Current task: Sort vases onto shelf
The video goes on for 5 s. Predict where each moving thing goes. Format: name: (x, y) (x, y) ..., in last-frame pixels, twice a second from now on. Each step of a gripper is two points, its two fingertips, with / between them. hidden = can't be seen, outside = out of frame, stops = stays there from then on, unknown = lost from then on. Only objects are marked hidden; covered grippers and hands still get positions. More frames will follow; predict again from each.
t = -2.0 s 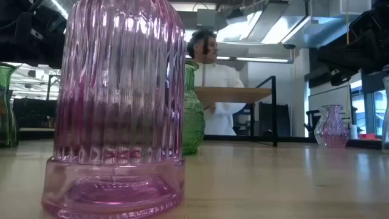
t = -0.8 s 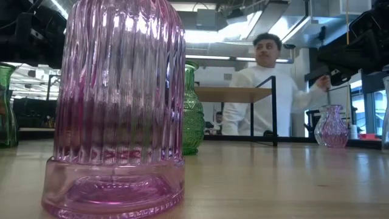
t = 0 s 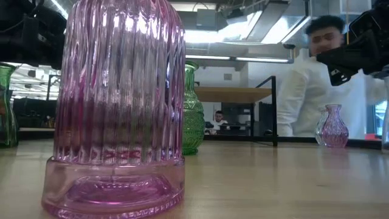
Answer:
green embossed round vase: (185, 109) (185, 109) (185, 109) (185, 109) (185, 109) (185, 109) (185, 109) (185, 109) (186, 109) (190, 108) (194, 102)
robot's left gripper: (104, 57)/(104, 57) (105, 49)/(105, 49) (105, 35)/(105, 35) (108, 29)/(108, 29) stops
robot's right gripper: (319, 60)/(318, 61) (310, 46)/(310, 46) (304, 39)/(303, 40) (275, 28)/(275, 28) (231, 1)/(231, 8) outside/(195, 15) (183, 31)/(184, 43) (184, 64)/(185, 70) (184, 71)/(184, 74) (188, 75)/(187, 76) (191, 55)/(191, 55)

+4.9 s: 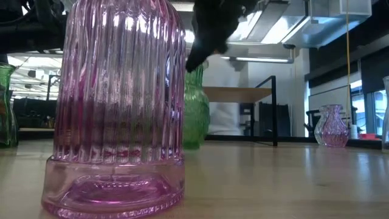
green embossed round vase: (191, 105) (209, 87) (227, 68) (241, 55) (242, 64) (243, 72) (243, 76) stops
robot's right gripper: (190, 65)/(189, 65) (209, 6)/(209, 6) (229, 5)/(229, 5) (242, 38)/(242, 38) (243, 54)/(243, 54) (241, 62)/(241, 62) (240, 63)/(241, 62) (239, 62)/(241, 62) (239, 63)/(241, 62) (239, 53)/(243, 53) (245, 14)/(248, 18)

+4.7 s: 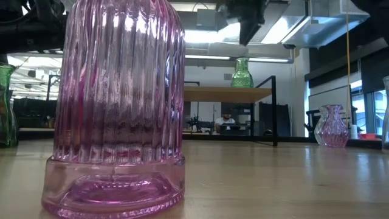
robot's right gripper: (241, 43)/(244, 43) outside outside outside (386, 23)/(384, 33) outside outside outside outside outside outside

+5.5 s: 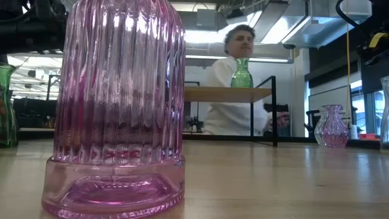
short green ribbed vase: hidden hidden hidden hidden hidden hidden hidden hidden (387, 117) (355, 78) (282, 50)
robot's right gripper: outside outside outside outside outside outside outside outside outside (363, 57)/(361, 61) (286, 32)/(286, 35)

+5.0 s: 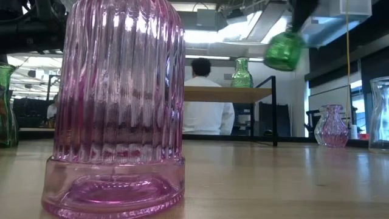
short green ribbed vase: (284, 49) (246, 55) (251, 77) stops
robot's left gripper: (109, 31)/(109, 31) (109, 31)/(109, 31) (109, 31)/(109, 31) (109, 31)/(109, 31) (109, 31)/(109, 31) (106, 22)/(106, 22) (118, 27)/(114, 18) (106, 22)/(105, 9) (16, 0)/outside outside outside
robot's right gripper: (291, 33)/(290, 35) (250, 44)/(251, 45) (253, 66)/(254, 66) (251, 68)/(252, 68) (249, 66)/(251, 65) (243, 12)/(241, 16) (261, 29)/(252, 33) (282, 55)/(268, 57) (284, 63)/(271, 65) (282, 61)/(269, 63) (280, 71)/(268, 72)

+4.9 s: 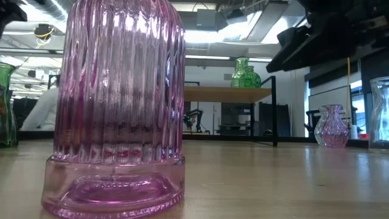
tall green tapered vase: (4, 106) (3, 106) (2, 106) hidden (170, 96) (184, 108) (190, 113) stops
robot's left gripper: outside outside (10, 68)/(9, 67) (101, 38)/(100, 37) (170, 66)/(169, 66) (183, 78)/(182, 78) (190, 73)/(188, 72) (163, 13)/(160, 8) (123, 56)/(120, 51) (118, 70)/(115, 66) (120, 64)/(117, 59)
robot's right gripper: (281, 70)/(268, 71) (279, 68)/(266, 70) (279, 68)/(266, 70) (276, 69)/(265, 70) (279, 74)/(267, 74) (279, 75)/(268, 76) (280, 75)/(268, 76) (271, 60)/(261, 63) (236, 37)/(230, 44) (205, 61)/(204, 71) (189, 84)/(190, 89)

